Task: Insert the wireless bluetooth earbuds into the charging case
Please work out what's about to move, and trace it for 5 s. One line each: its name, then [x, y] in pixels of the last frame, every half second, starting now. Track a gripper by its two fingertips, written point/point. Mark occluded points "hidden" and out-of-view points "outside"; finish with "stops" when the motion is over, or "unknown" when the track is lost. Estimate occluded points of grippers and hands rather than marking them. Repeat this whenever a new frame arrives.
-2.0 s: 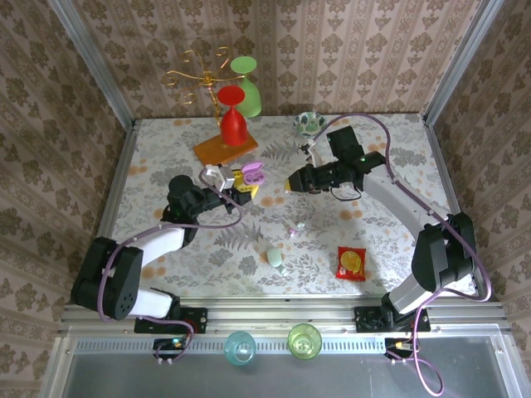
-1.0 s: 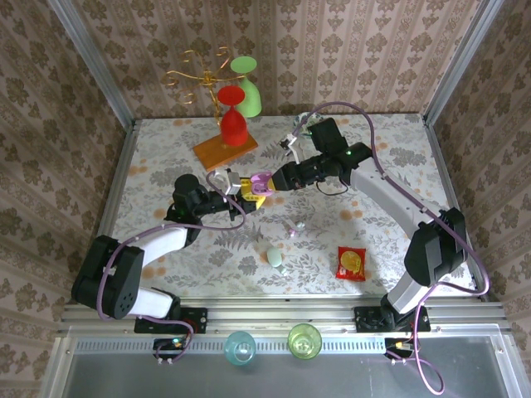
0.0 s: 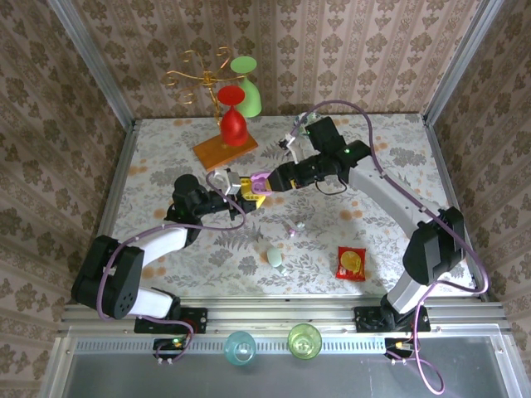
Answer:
robot's right gripper: [267, 186]/[276, 184] [289, 187]/[302, 185] [289, 213]/[302, 214] [285, 230]/[296, 230] [277, 209]/[291, 198] [267, 197]/[278, 182] [267, 193]/[279, 180] [267, 188]/[279, 174] [266, 174]/[281, 162] [268, 180]/[283, 168] [289, 189]/[304, 186]

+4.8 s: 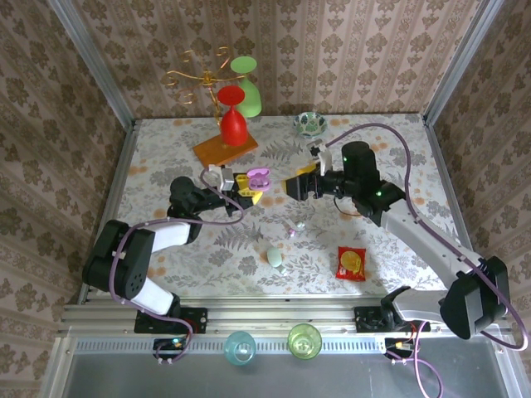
robot's right gripper: [283, 182]/[297, 173] [286, 218]/[299, 218] [280, 224]/[291, 224] [282, 231]/[293, 229] [282, 233]/[291, 232] [286, 234]/[290, 233] [289, 232]/[291, 232] [291, 203]/[293, 202] [266, 171]/[269, 169] [250, 173]/[253, 171] [249, 175]/[251, 174]

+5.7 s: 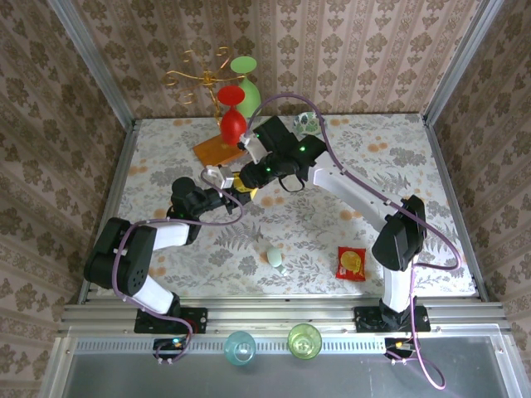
purple charging case: hidden hidden [253, 178] [254, 179] [256, 175] [262, 171] [285, 175] [316, 184] stops
robot's left gripper: [252, 178]/[256, 186] [251, 177]/[255, 185] [253, 180]/[256, 188] [252, 178]/[256, 186] [255, 173]/[259, 181] [252, 168]/[260, 182] [252, 170]/[268, 195] [264, 195]/[282, 217] [245, 198]/[269, 211] [216, 185]/[242, 191] [215, 186]/[242, 192]
robot's right gripper: [244, 180]/[250, 176] [248, 174]/[257, 169] [253, 157]/[269, 153] [257, 173]/[276, 169] [255, 164]/[263, 174] [257, 168]/[259, 172] [300, 162]/[303, 165] [315, 177]/[321, 182] [316, 178]/[337, 184] [273, 246]/[294, 234] [272, 264]/[286, 253]

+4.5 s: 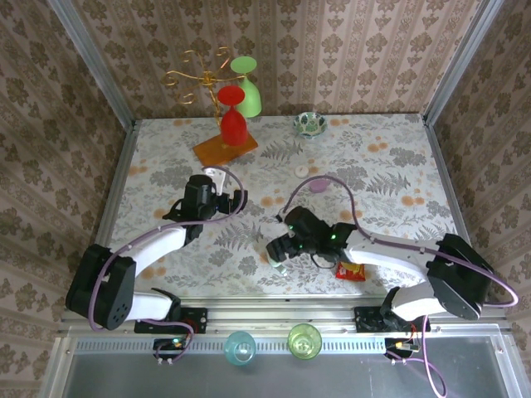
mint green charging case: [274, 257] hidden hidden hidden [270, 238] [268, 237] [265, 235] [265, 235] hidden hidden hidden
robot's left gripper: [215, 185]/[242, 191] [215, 186]/[242, 192] [215, 188]/[241, 194] [214, 188]/[241, 194] [215, 188]/[242, 194] [214, 190]/[241, 196] [213, 188]/[240, 194] [207, 190]/[234, 194] [194, 193]/[221, 192] stops
robot's right gripper: [272, 246]/[294, 234] [272, 264]/[286, 253] [271, 251]/[291, 240] [273, 240]/[289, 234] [270, 239]/[280, 235] [266, 249]/[284, 239] [276, 235]/[293, 229] [272, 224]/[290, 218] [252, 238]/[273, 225] [266, 239]/[282, 229] [271, 235]/[282, 228]

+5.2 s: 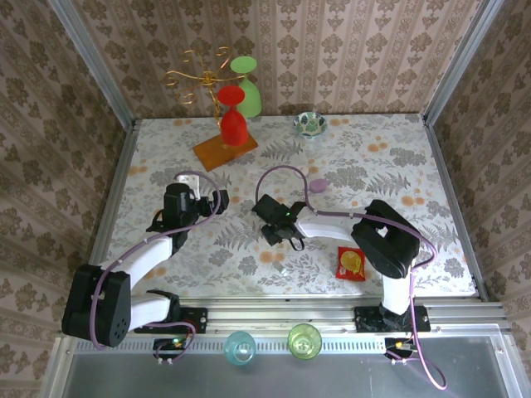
robot's left gripper: [197, 193]/[223, 192] [203, 190]/[229, 192] [237, 178]/[254, 198] [268, 199]/[272, 219] [274, 204]/[275, 215] [275, 206]/[275, 218] [276, 207]/[276, 219] [277, 208]/[276, 221] [278, 210]/[277, 219] [279, 207]/[279, 215] [279, 204]/[279, 212]
robot's right gripper: [272, 233]/[282, 226] [277, 231]/[284, 225] [288, 215]/[293, 208] [284, 214]/[287, 207] [282, 214]/[284, 206] [282, 216]/[283, 208] [281, 216]/[283, 208] [281, 217]/[283, 209] [282, 218]/[284, 210] [284, 215]/[288, 201] [287, 203]/[292, 191]

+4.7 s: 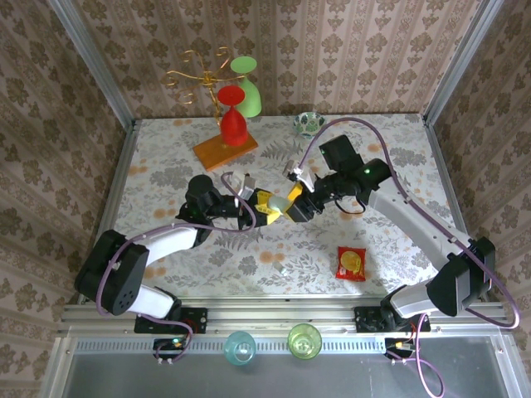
mint green charging case: [278, 204] [277, 202] [276, 196] [276, 195] [277, 195] [278, 194] [279, 192] [279, 191] [279, 190] [276, 187] [267, 180]
robot's left gripper: [279, 204]/[279, 213] [278, 202]/[278, 212] [275, 195]/[277, 205] [276, 196]/[277, 206] [277, 195]/[278, 205] [278, 196]/[279, 205] [278, 192]/[280, 207] [279, 192]/[280, 204] [279, 192]/[281, 202] [277, 189]/[278, 198] [264, 182]/[266, 191]
robot's right gripper: [285, 212]/[290, 198] [287, 196]/[294, 184] [284, 186]/[294, 171] [283, 182]/[289, 171] [282, 190]/[285, 182] [283, 188]/[283, 187] [284, 186]/[284, 185] [283, 186]/[284, 184] [283, 186]/[285, 181] [286, 194]/[293, 175] [306, 174]/[323, 163]

